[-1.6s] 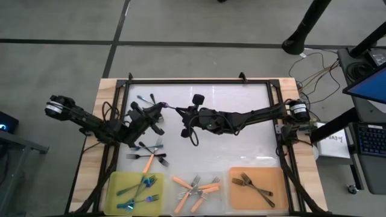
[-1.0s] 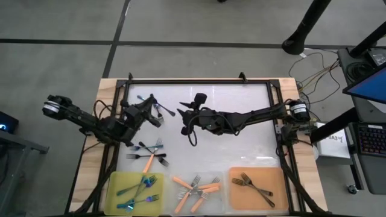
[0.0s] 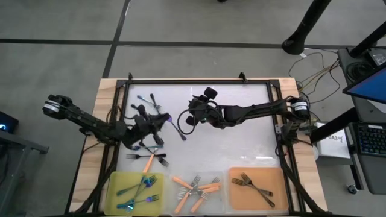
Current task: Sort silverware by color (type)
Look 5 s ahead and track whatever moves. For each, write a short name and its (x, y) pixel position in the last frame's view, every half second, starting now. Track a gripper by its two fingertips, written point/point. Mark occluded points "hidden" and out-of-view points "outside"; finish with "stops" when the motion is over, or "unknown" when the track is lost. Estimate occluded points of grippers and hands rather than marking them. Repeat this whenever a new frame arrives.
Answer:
iridescent purple-blue fork: (176, 128) hidden hidden (153, 197) (145, 198) (143, 195) stops
robot's left gripper: (169, 114)/(169, 114) (177, 125)/(177, 125) (168, 144)/(168, 144) (145, 165)/(145, 165) (134, 174)/(134, 174) (145, 152)/(145, 152) (143, 136)/(143, 136) (146, 135)/(147, 137) (147, 124)/(148, 128) (147, 116)/(150, 119) (149, 113)/(149, 117)
robot's right gripper: (190, 100)/(193, 96) (199, 90)/(202, 86) (208, 95)/(210, 91) (209, 91)/(212, 87) (209, 91)/(211, 88) (204, 99)/(207, 96) (205, 100)/(207, 96) (208, 99)/(210, 95) stops

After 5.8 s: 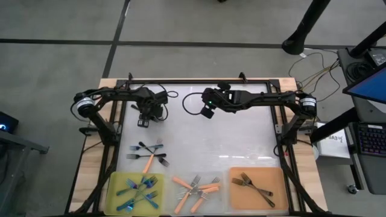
black fork: (145, 113) (145, 114) (145, 115) (145, 115) (144, 115) (143, 117) (143, 118) (147, 114) (160, 102) (178, 88) (183, 92)
robot's left gripper: (147, 114)/(146, 117) (148, 113)/(147, 116) (148, 115)/(148, 118) (150, 115)/(150, 118) (148, 117)/(148, 119) (150, 116)/(150, 119) (150, 118)/(150, 118) (152, 114)/(152, 114) (166, 93)/(166, 93) (179, 83)/(179, 83) (184, 86)/(184, 86)
robot's right gripper: (207, 97)/(209, 95) (206, 97)/(208, 94) (206, 97)/(208, 94) (206, 97)/(208, 94) (206, 97)/(208, 94) (206, 97)/(208, 94) (205, 96)/(207, 94) (206, 97)/(208, 94) (204, 96)/(206, 94) (187, 103)/(189, 100) (185, 103)/(187, 100)

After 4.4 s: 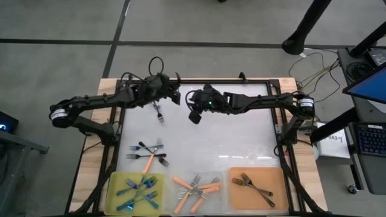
black fork: (177, 87) (182, 91) (184, 92) (183, 90) (182, 88) (183, 87) (184, 85) (190, 83) (195, 81) stops
robot's left gripper: (179, 84)/(179, 84) (183, 85)/(183, 85) (184, 87)/(184, 87) (182, 84)/(182, 84) (182, 82)/(182, 82) (182, 82)/(182, 82) (181, 77)/(181, 77) (191, 78)/(191, 78) (194, 77)/(194, 77) stops
robot's right gripper: (188, 102)/(189, 100) (185, 103)/(187, 101) (186, 101)/(188, 98) (184, 100)/(186, 97) (184, 98)/(186, 95) (183, 97)/(185, 94) (191, 86)/(193, 83) (194, 89)/(195, 86) (196, 88)/(198, 85) (196, 85)/(198, 83) (195, 84)/(197, 81)

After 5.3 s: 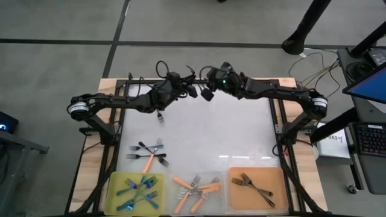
black fork: (195, 78) (194, 77) (194, 77) (194, 77) (195, 77) (195, 77) (206, 75) (222, 83) (230, 116) (238, 149) (248, 168)
robot's left gripper: (195, 75)/(195, 75) (194, 73)/(194, 73) (194, 72)/(194, 72) (194, 73)/(194, 73) (195, 73)/(195, 73) (195, 73)/(195, 73) (194, 74)/(197, 77) (211, 107)/(211, 112) (208, 102)/(210, 105) (195, 102)/(199, 104) (191, 103)/(195, 106)
robot's right gripper: (204, 78)/(206, 76) (201, 83)/(203, 81) (196, 83)/(198, 81) (196, 82)/(197, 79) (194, 82)/(196, 79) (195, 80)/(195, 80) (203, 76)/(203, 76) (227, 81)/(227, 81) (235, 129)/(235, 129) (244, 161)/(244, 161) (256, 179)/(256, 179)

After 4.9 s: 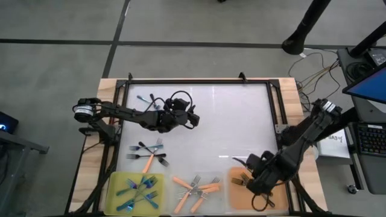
black fork: (248, 168) hidden (264, 187) stops
robot's left gripper: (191, 103)/(195, 105) (191, 106)/(195, 109) (186, 111)/(189, 114) (160, 108)/(163, 112) (152, 102)/(153, 106) (151, 99)/(150, 103) (154, 101)/(152, 105) (152, 104)/(151, 108) (151, 105)/(150, 108) (155, 100)/(154, 103) (151, 99)/(150, 101)
robot's right gripper: (253, 175)/(253, 175) (263, 189)/(263, 189) (263, 189)/(264, 186) (244, 167)/(245, 163) (230, 138)/(230, 135) (228, 133)/(228, 130) (228, 132)/(228, 129) (225, 131)/(225, 128) stops

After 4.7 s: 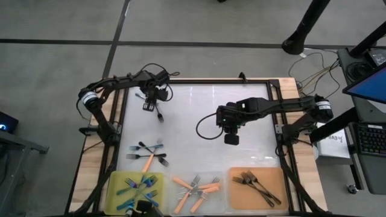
robot's left gripper: (154, 98)/(153, 101) (151, 99)/(150, 101) (151, 98)/(150, 101) (150, 99)/(150, 102) (150, 99)/(149, 102) (153, 93)/(152, 96) (152, 97)/(151, 100) (146, 98)/(146, 101) (145, 102)/(145, 105) (143, 101)/(143, 104) (142, 101)/(141, 104)

